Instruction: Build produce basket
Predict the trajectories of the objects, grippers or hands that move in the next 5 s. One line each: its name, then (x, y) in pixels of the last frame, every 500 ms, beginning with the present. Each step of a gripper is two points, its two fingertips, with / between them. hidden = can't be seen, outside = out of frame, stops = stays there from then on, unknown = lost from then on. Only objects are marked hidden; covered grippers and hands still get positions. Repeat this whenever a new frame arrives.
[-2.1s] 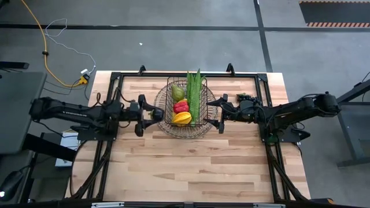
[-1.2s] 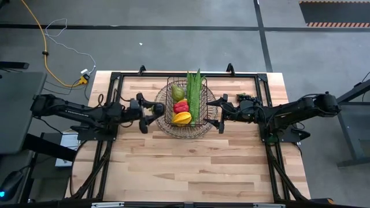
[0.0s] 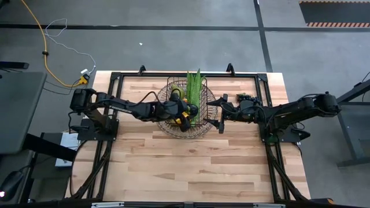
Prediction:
dark round fruit: (193, 110) (192, 111) (194, 114) (196, 118) stops
robot's left gripper: (192, 105)/(196, 115) (191, 105)/(196, 115) (190, 102)/(196, 116) (179, 98)/(186, 112) (162, 104)/(164, 121) stops
robot's right gripper: (203, 118)/(205, 104) (203, 118)/(205, 104) (203, 118)/(205, 104) (203, 119)/(205, 104) (203, 118)/(205, 104) (218, 94)/(229, 87) (232, 98)/(243, 92) (235, 99)/(242, 95) (241, 97)/(241, 97) (223, 89)/(223, 89) (219, 92)/(219, 92)

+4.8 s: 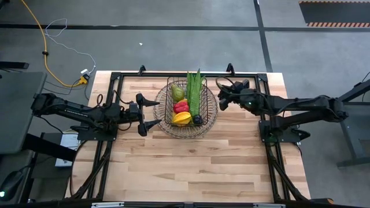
bunch of dark grapes: hidden (224, 100) (213, 99) (205, 100) (201, 105) (200, 107) stops
robot's left gripper: (160, 104)/(162, 120) (160, 104)/(162, 120) (160, 104)/(162, 120) (160, 103)/(162, 119) (160, 102)/(162, 118) (160, 102)/(162, 118) (160, 102)/(162, 118) (160, 102)/(162, 118) (154, 104)/(156, 119) (146, 108)/(147, 111) (146, 113)/(146, 113)
robot's right gripper: (221, 87)/(221, 87) (219, 94)/(219, 94) (218, 92)/(218, 92) (200, 96)/(200, 96) (198, 97)/(198, 97) (197, 98)/(198, 97) (192, 98)/(196, 91) (192, 105)/(196, 96) (200, 110)/(203, 101) (200, 110)/(203, 101) (217, 114)/(220, 108)

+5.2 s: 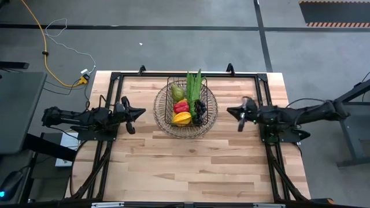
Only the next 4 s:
robot's right gripper: (226, 110)/(226, 109) (232, 114)/(232, 114) stops

